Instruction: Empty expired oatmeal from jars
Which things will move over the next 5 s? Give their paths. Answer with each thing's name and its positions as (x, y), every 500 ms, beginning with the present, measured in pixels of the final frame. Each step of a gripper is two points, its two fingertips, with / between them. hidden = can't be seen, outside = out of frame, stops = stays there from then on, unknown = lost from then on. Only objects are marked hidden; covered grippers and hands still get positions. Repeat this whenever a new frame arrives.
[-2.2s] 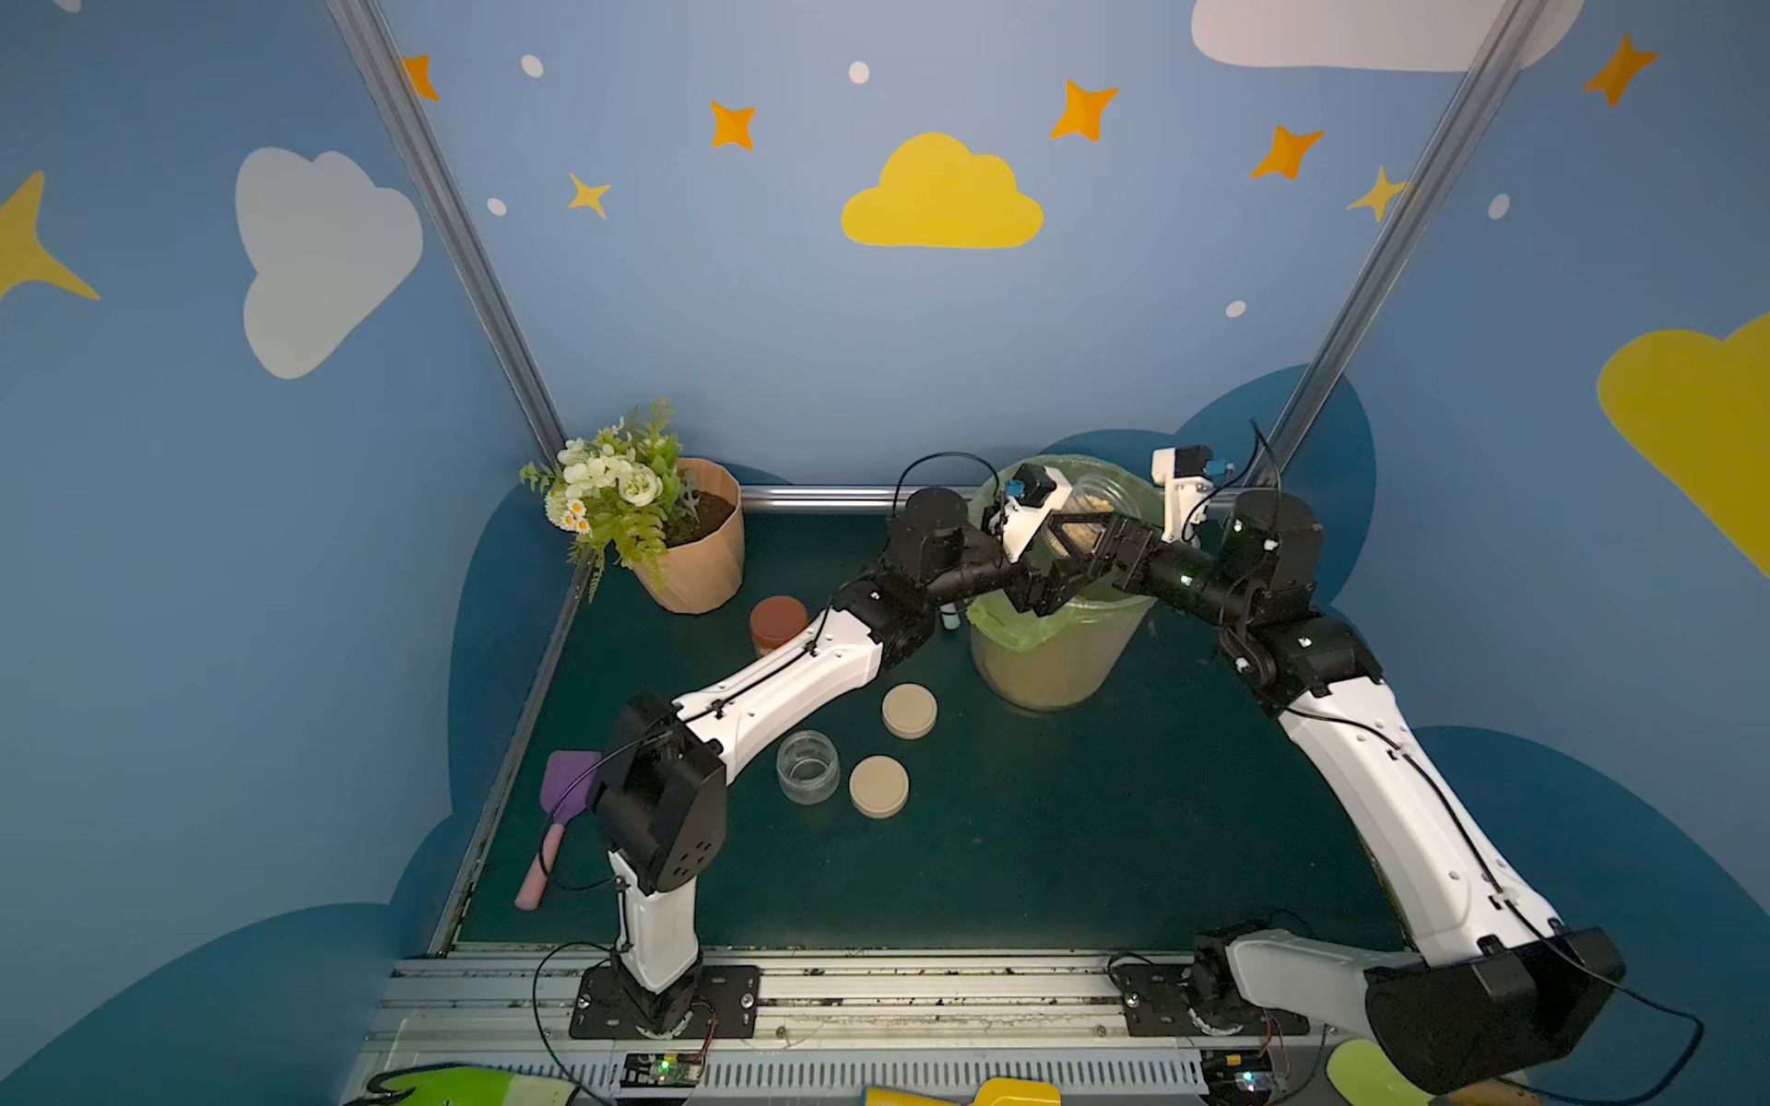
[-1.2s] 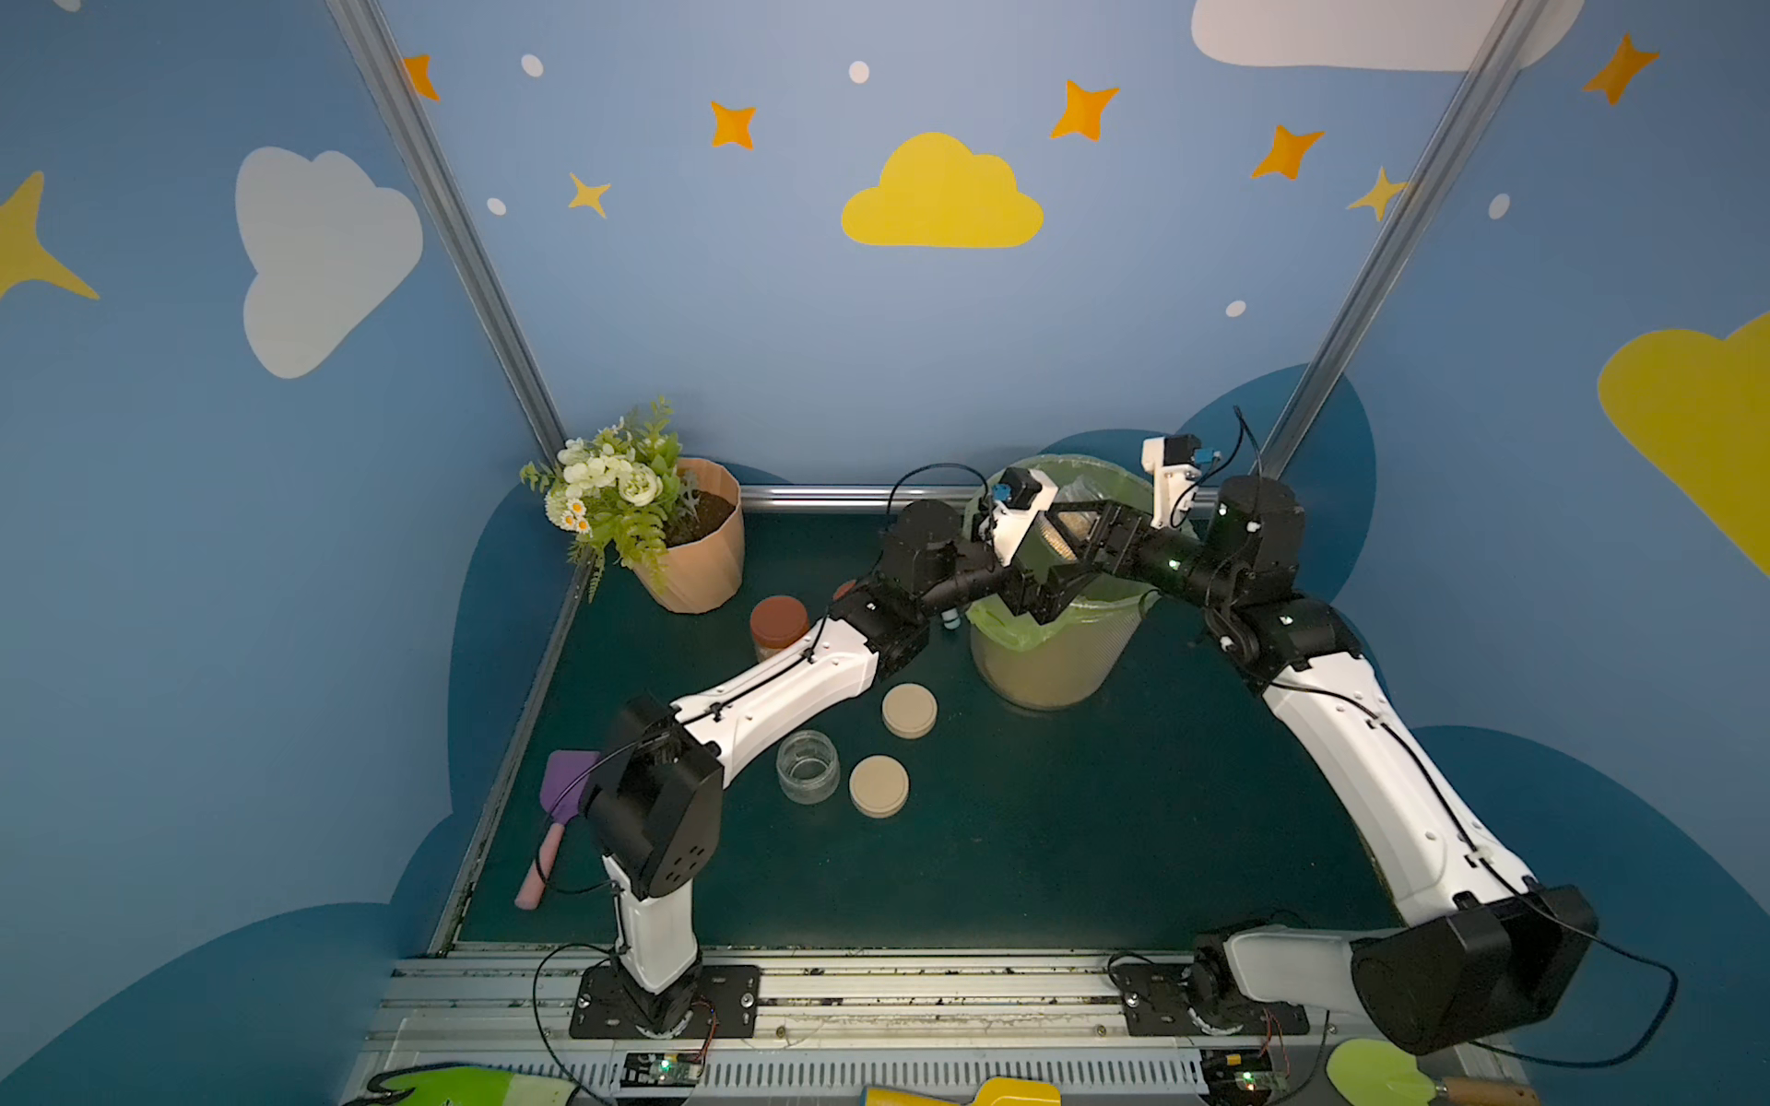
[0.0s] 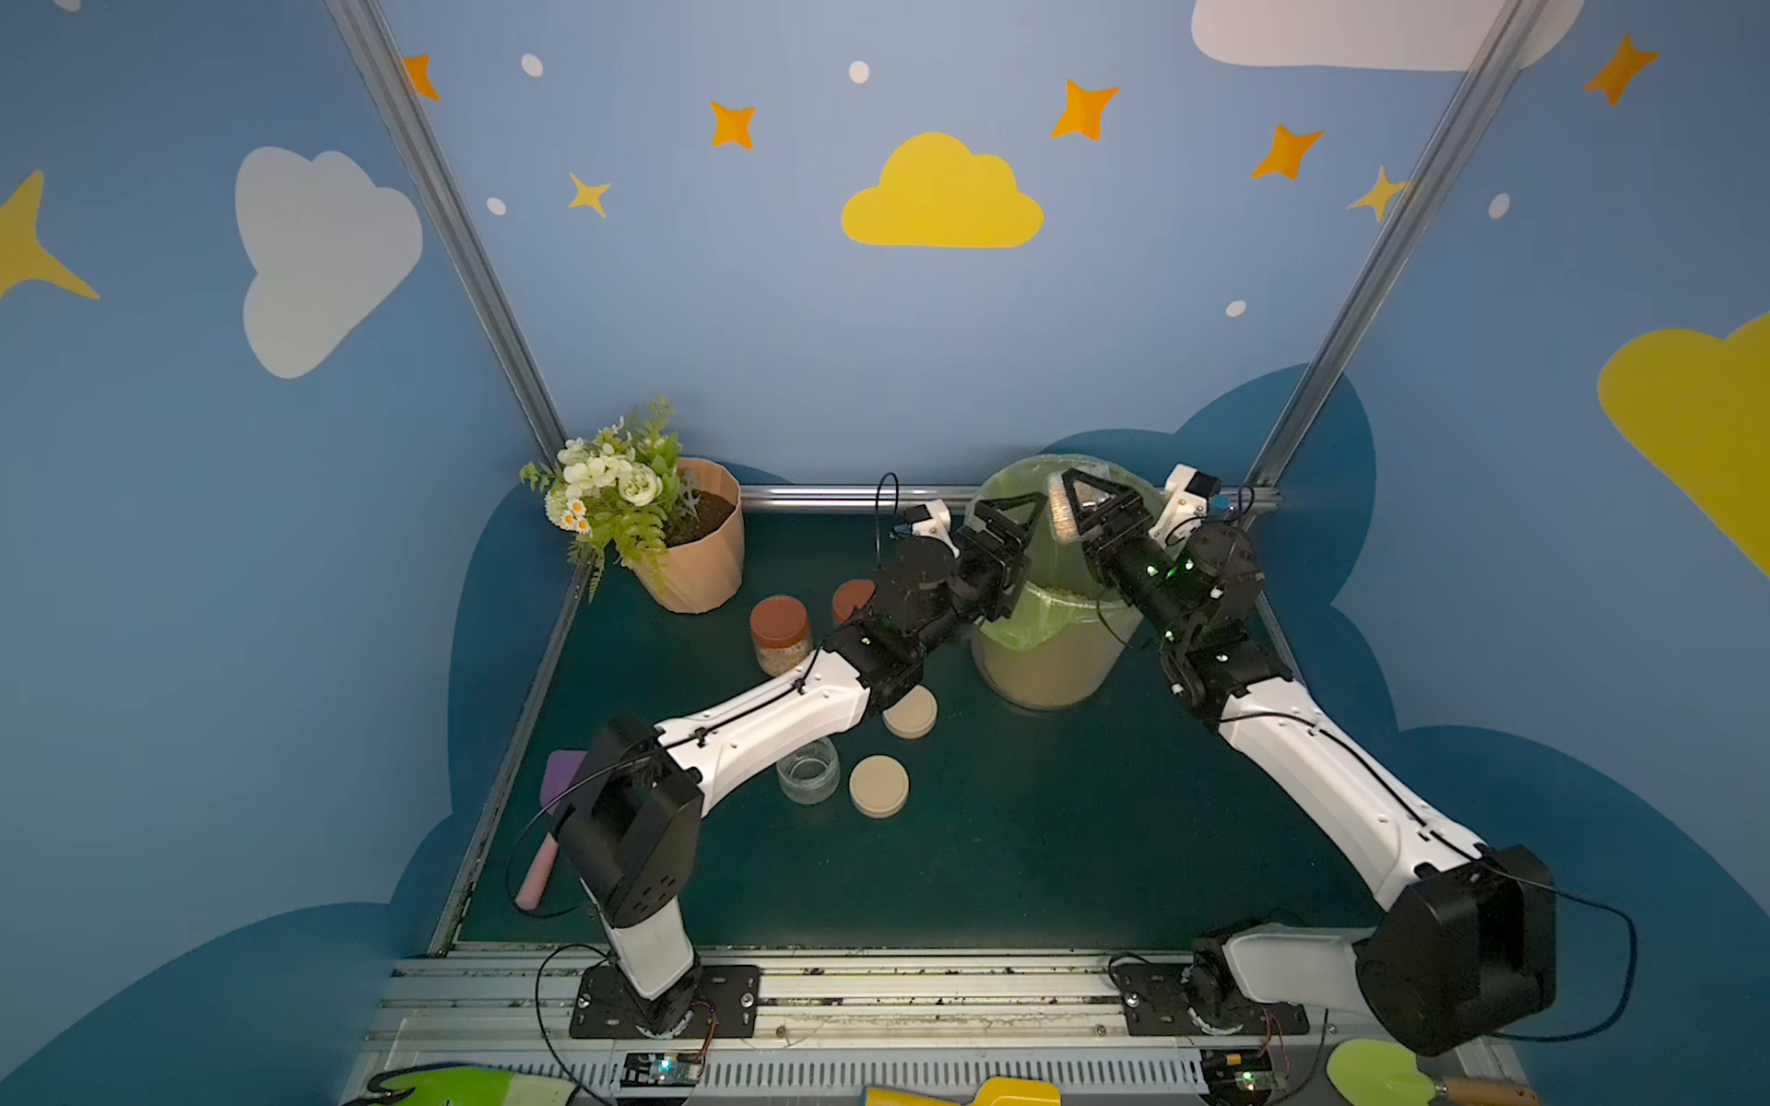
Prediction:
clear open jar: (1081, 503) (1079, 502) (1076, 500) (1071, 498) (1070, 495) (1070, 489) (1070, 489) (1066, 482) (1060, 471) (1054, 459) (1043, 467)
left gripper: (1045, 495)/(1026, 498) (1050, 474)/(1033, 481) (1054, 453)/(1040, 465) (1049, 453)/(1040, 465) (1050, 451)/(1044, 465) (1057, 445)/(1049, 462) (1059, 445)/(1050, 462) (1055, 438)/(1047, 455) (1047, 425)/(1041, 443) stops

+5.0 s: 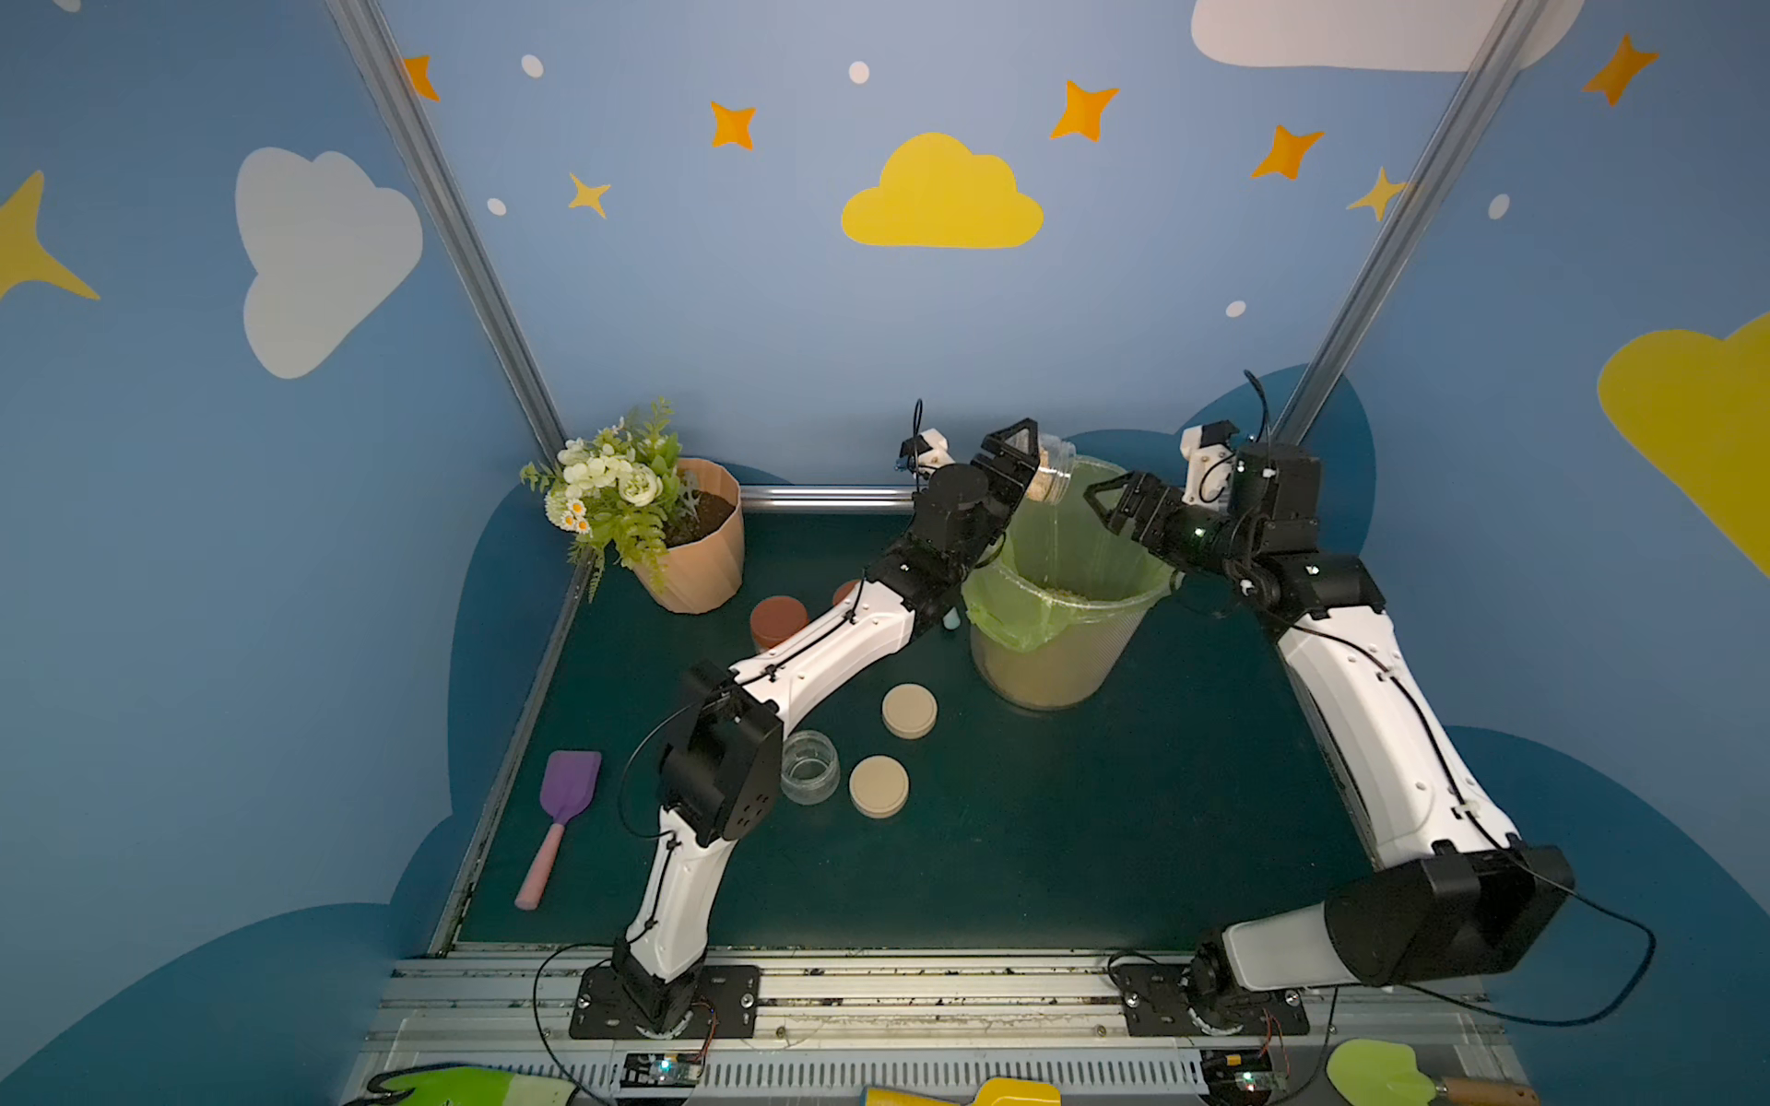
clear open jar: (1043, 467) (1057, 467) (1060, 482) (1063, 497) (1081, 531) (1081, 539) (1087, 545) (1060, 519) (1061, 487) (1081, 426) (1090, 473)
left gripper: (1034, 420)/(1029, 440) (1057, 418)/(1048, 440) (1070, 445)/(1049, 459) (1084, 473)/(1050, 478) (1115, 517)/(1067, 506) (1112, 528)/(1065, 512) (1123, 531)/(1073, 517) (1092, 499)/(1048, 491) (1092, 450)/(1059, 442) (1087, 376)/(1067, 390) (1087, 426)/(1073, 440)
right gripper: (1084, 489)/(1103, 498) (1079, 523)/(1098, 517) (1098, 515)/(1116, 514) (1117, 508)/(1134, 511) (1123, 500)/(1142, 506) (1126, 500)/(1142, 506) (1134, 500)/(1150, 506) (1134, 499)/(1151, 505) (1134, 494)/(1153, 499) (1126, 478)/(1145, 489) (1106, 473)/(1123, 481)

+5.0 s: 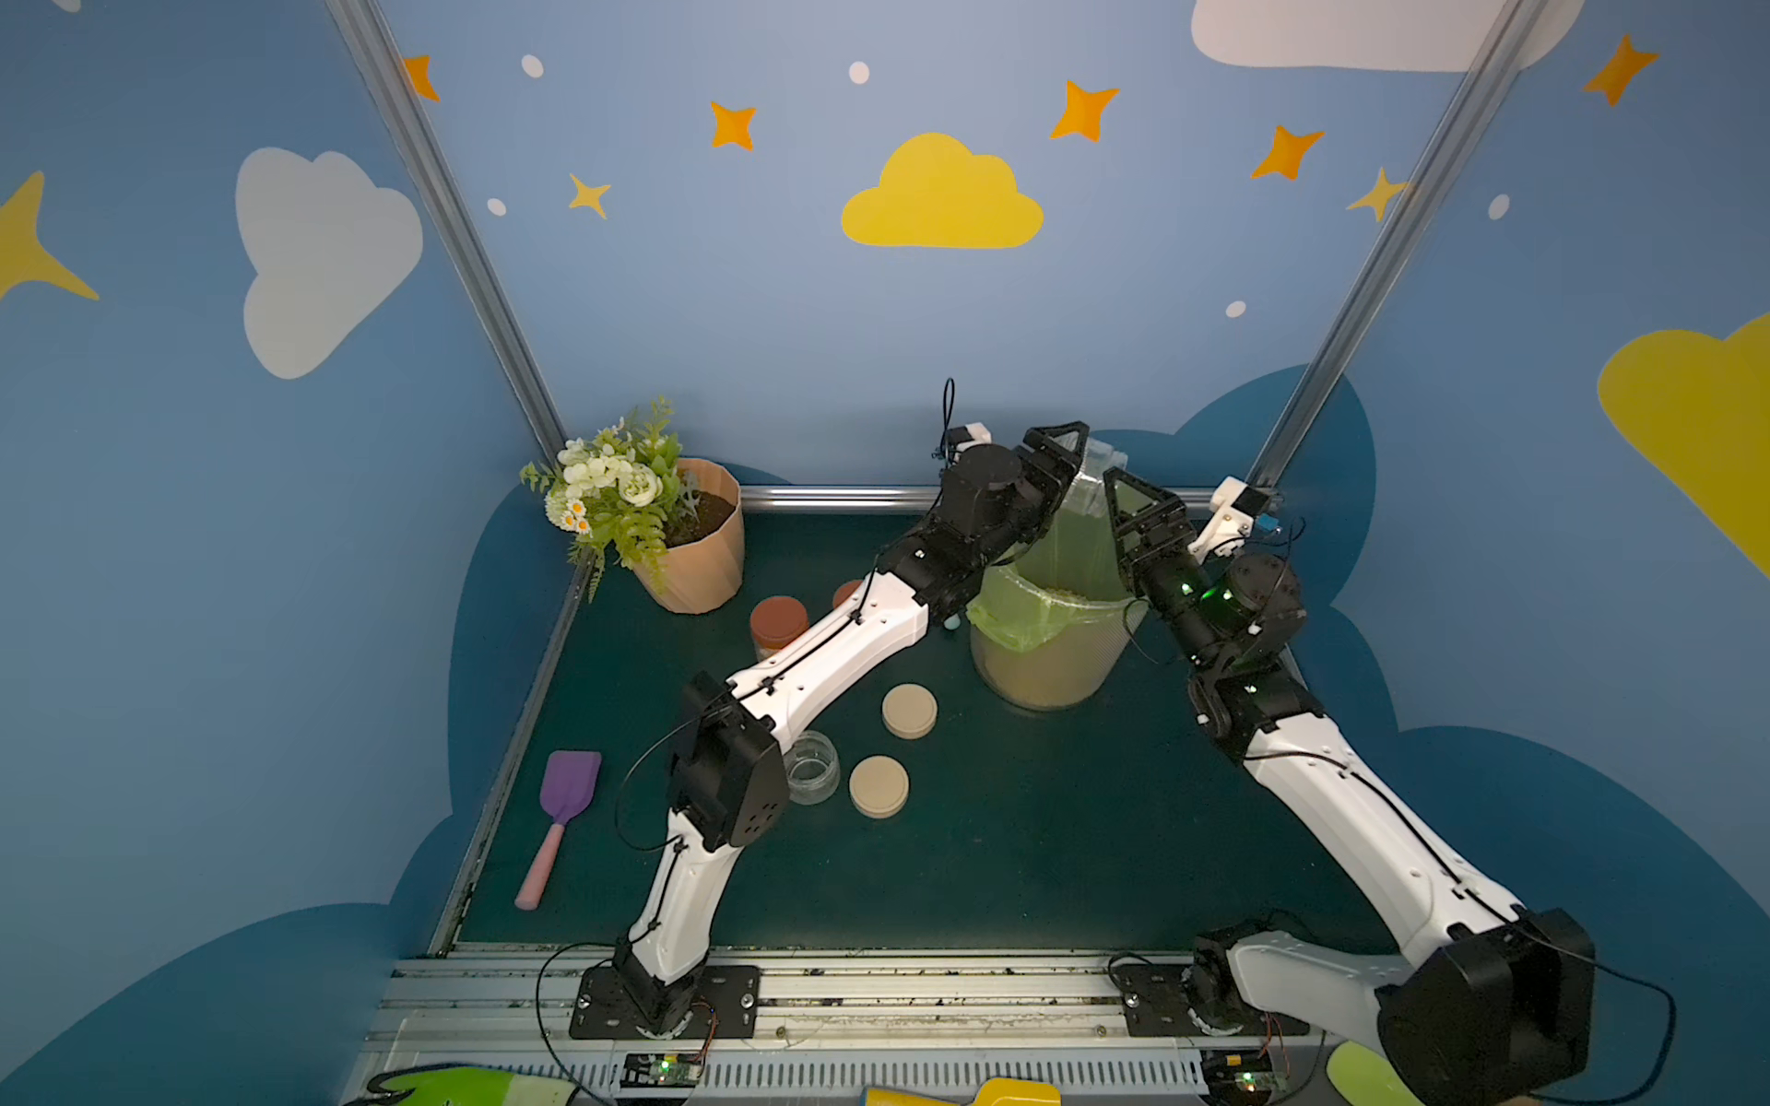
clear open jar: (1090, 473) (1070, 478) (1072, 474) (1075, 476) (1072, 479) (1068, 479) (1054, 470) (960, 489) (860, 617) (851, 674) (849, 696)
left gripper: (1087, 426)/(1073, 440) (1059, 429)/(1051, 445) (1061, 424)/(1053, 443) (1064, 427)/(1054, 444) (1061, 432)/(1053, 448) (1051, 434)/(1043, 447) (1026, 431)/(1015, 442) (852, 489)/(835, 498) (791, 641)/(766, 603) (773, 704)/(748, 672) (767, 735)/(740, 702)
right gripper: (1106, 473)/(1123, 481) (1087, 462)/(1103, 470) (1082, 455)/(1099, 466) (1074, 442)/(1091, 456) (1066, 441)/(1082, 454) (1055, 443)/(1072, 455) (1037, 434)/(1054, 451) (932, 465)/(954, 476) (827, 625)/(855, 597) (827, 689)/(848, 657) (825, 711)/(846, 679)

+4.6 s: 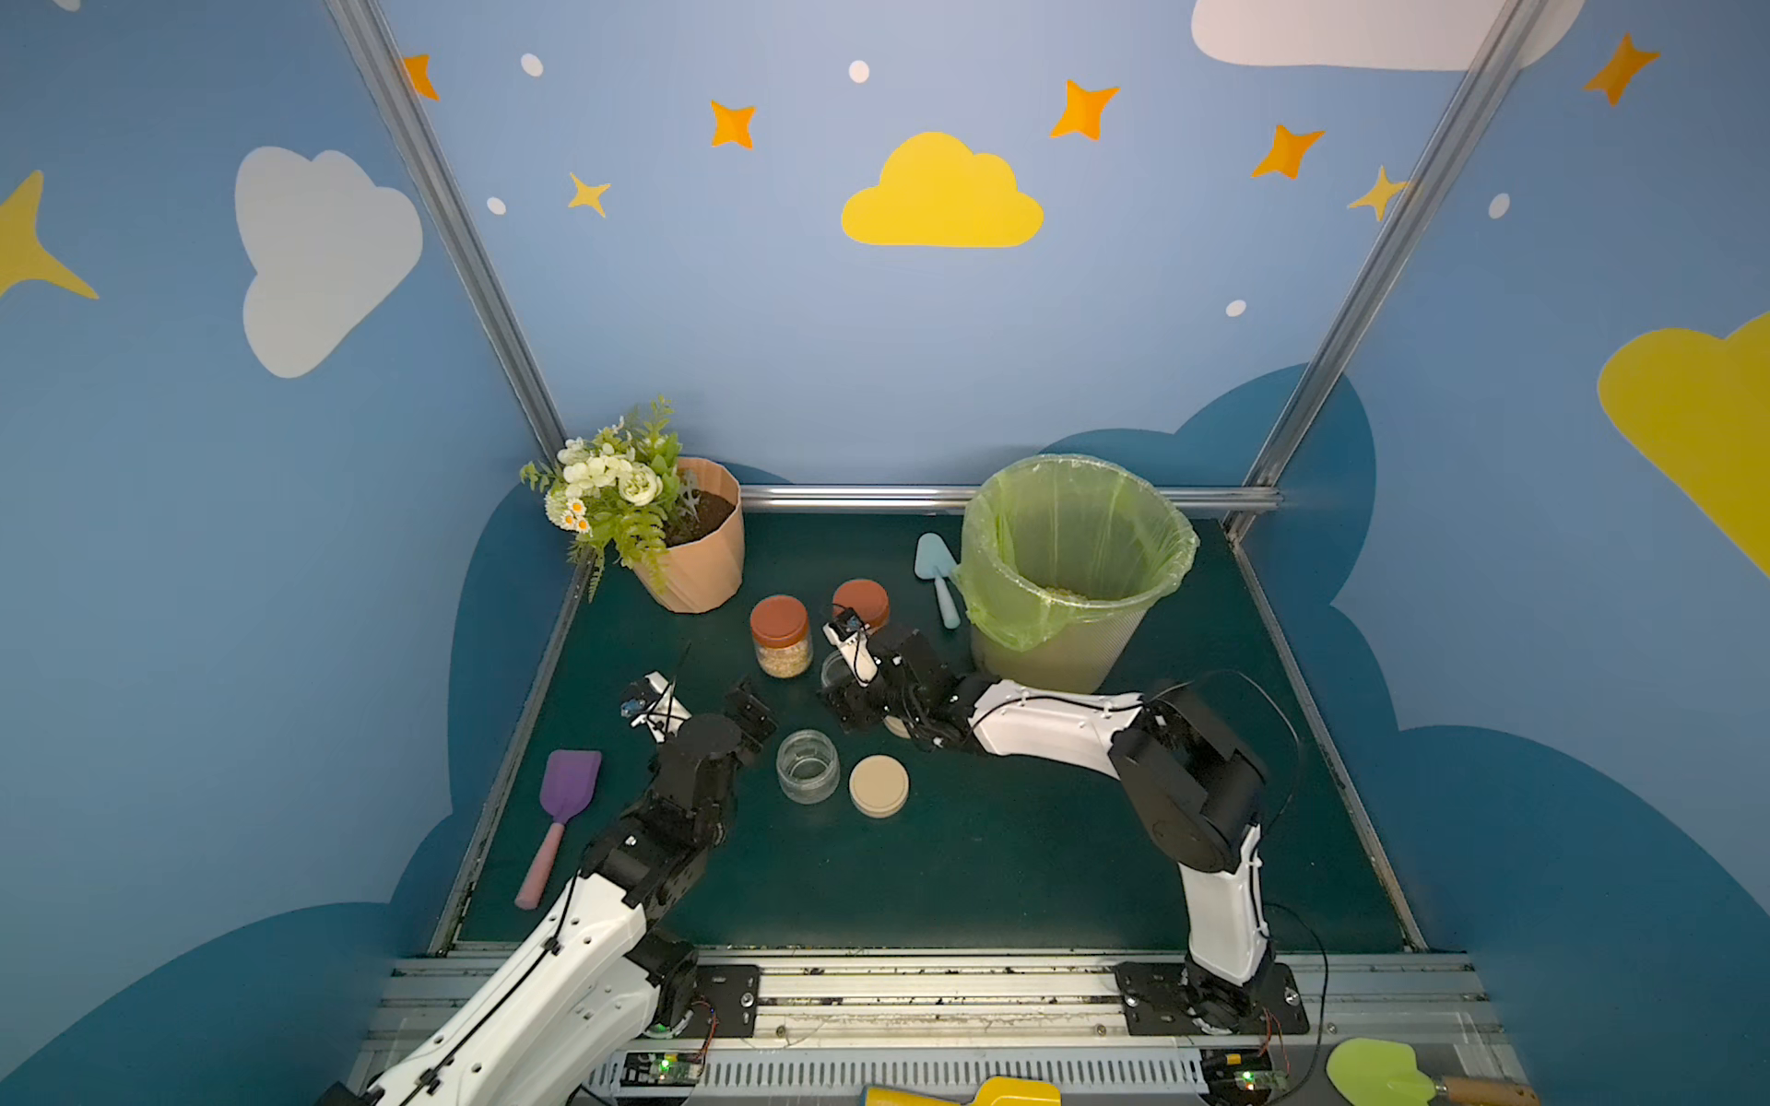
right gripper: (827, 702)/(846, 669) (824, 713)/(846, 682) (826, 722)/(849, 685) (820, 702)/(845, 670) (798, 676)/(824, 647) (766, 644)/(794, 617) (755, 641)/(785, 608) (752, 637)/(783, 609) (749, 647)/(781, 618) (746, 668)/(774, 633) (742, 664)/(772, 630)

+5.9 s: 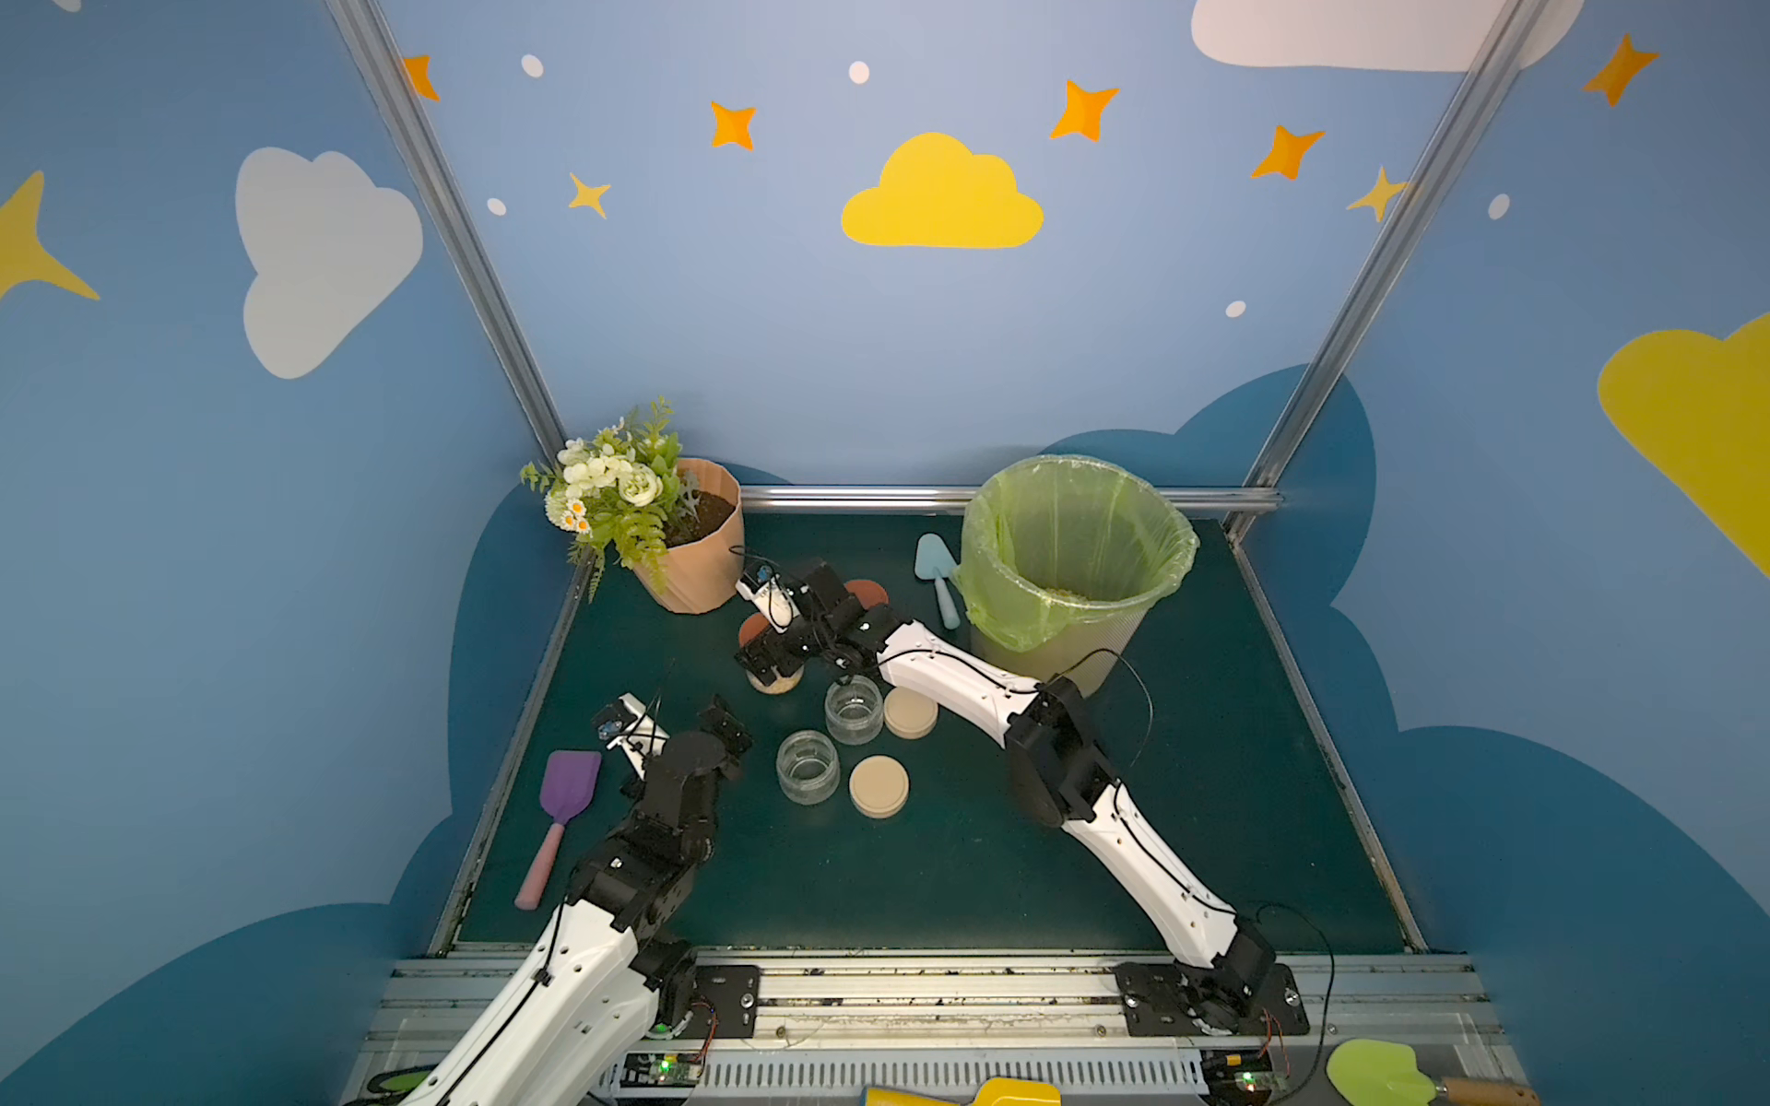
oatmeal jar with orange lid: (772, 653) (773, 639) (774, 625) (845, 607) (902, 611) (907, 617) stops
left gripper: (749, 735)/(716, 697) (757, 729)/(729, 687) (765, 723)/(741, 677) (821, 708)/(819, 659) (929, 700)/(885, 675) (929, 680)/(877, 655) (935, 661)/(880, 636) (935, 654)/(880, 629) (935, 653)/(880, 625) stops
right gripper: (736, 655)/(769, 625) (738, 638)/(771, 607) (741, 620)/(774, 590) (810, 597)/(847, 566) (863, 600)/(904, 567) (877, 606)/(915, 567) (882, 600)/(918, 564) (885, 598)/(920, 564) (889, 593)/(925, 562) (902, 585)/(936, 561) (940, 584)/(951, 559)

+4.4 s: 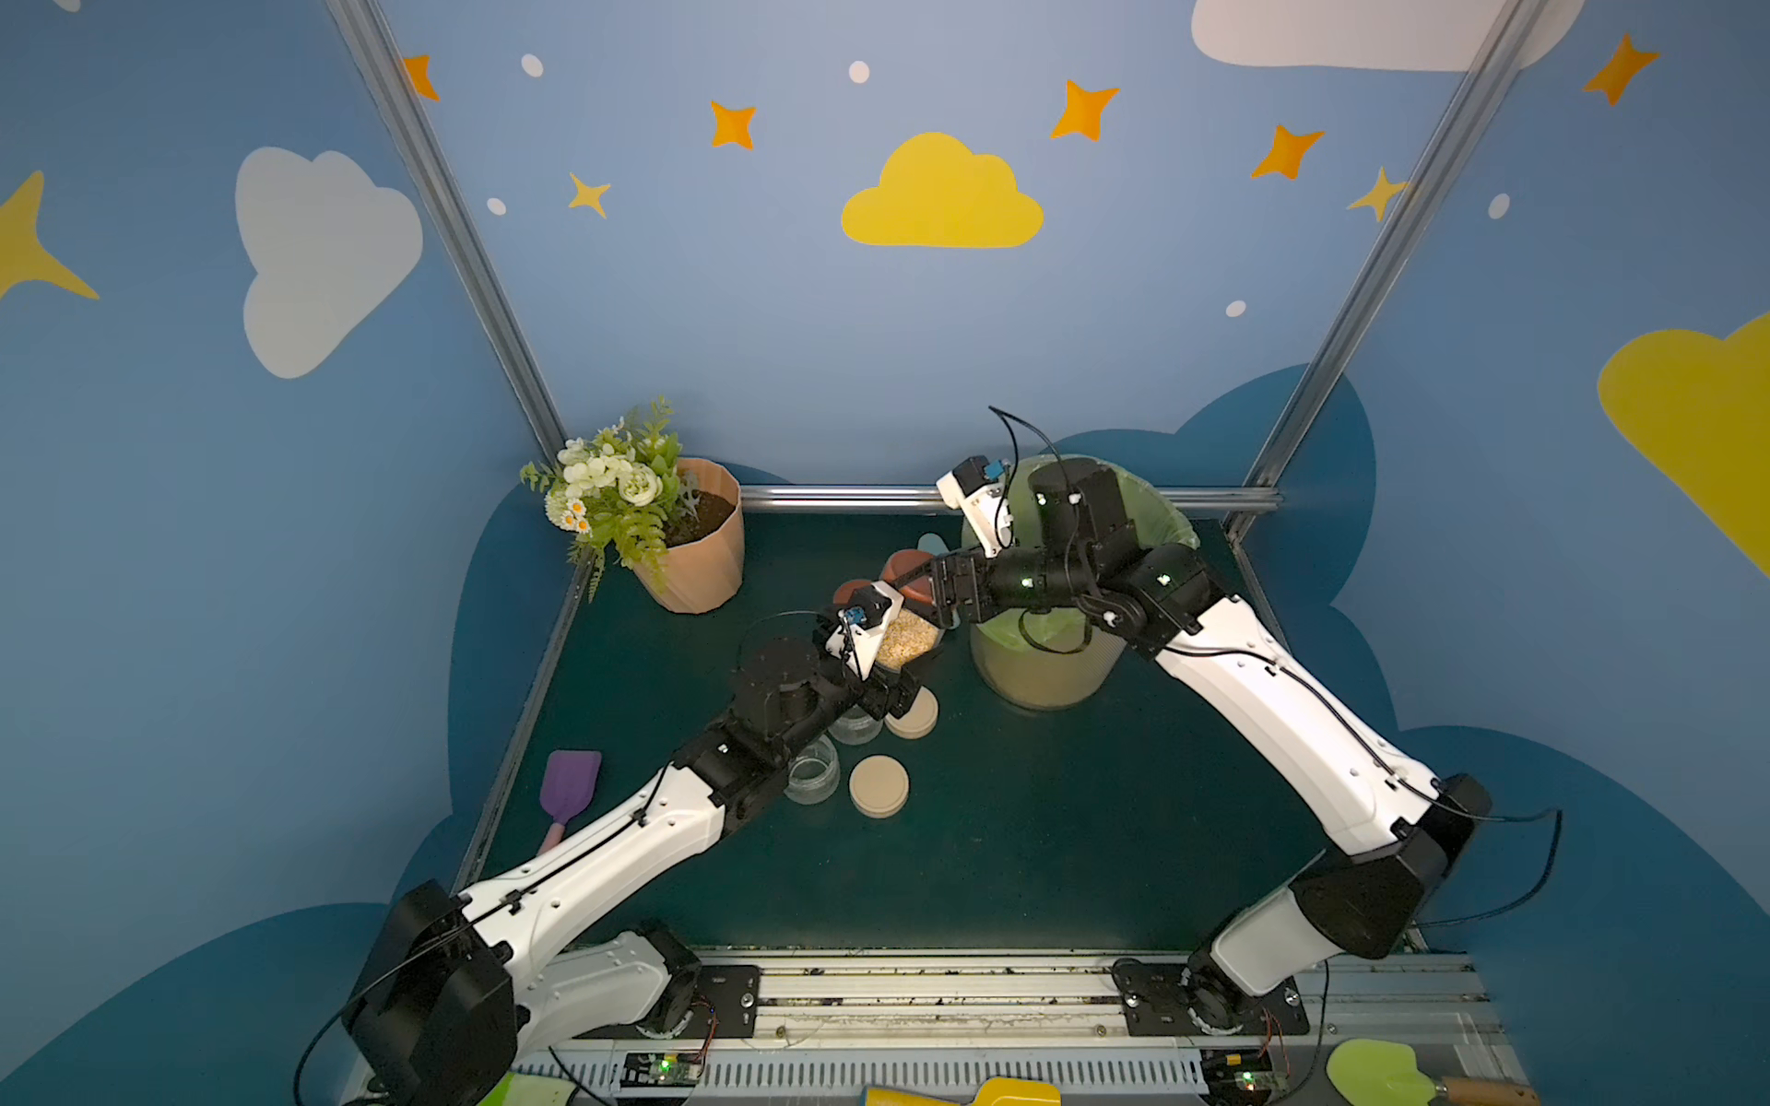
oatmeal jar with orange lid: (907, 608) (913, 607) (929, 612) (938, 614) (939, 619) stops
left gripper: (932, 653)/(877, 622) (929, 661)/(879, 615) (939, 661)/(891, 604) (945, 661)/(898, 600) (946, 667)/(901, 612) (963, 681)/(907, 638) (964, 686)/(903, 647) (962, 684)/(898, 649) (956, 674)/(892, 642) (952, 670)/(891, 635) (946, 671)/(892, 626)
right gripper: (896, 586)/(932, 561) (931, 582)/(950, 560) (979, 591)/(955, 555) (982, 603)/(942, 568) (949, 612)/(945, 573) (946, 645)/(963, 576) (948, 662)/(954, 581) (946, 675)/(947, 585) (963, 665)/(973, 581) (989, 636)/(1000, 574) (978, 622)/(962, 579)

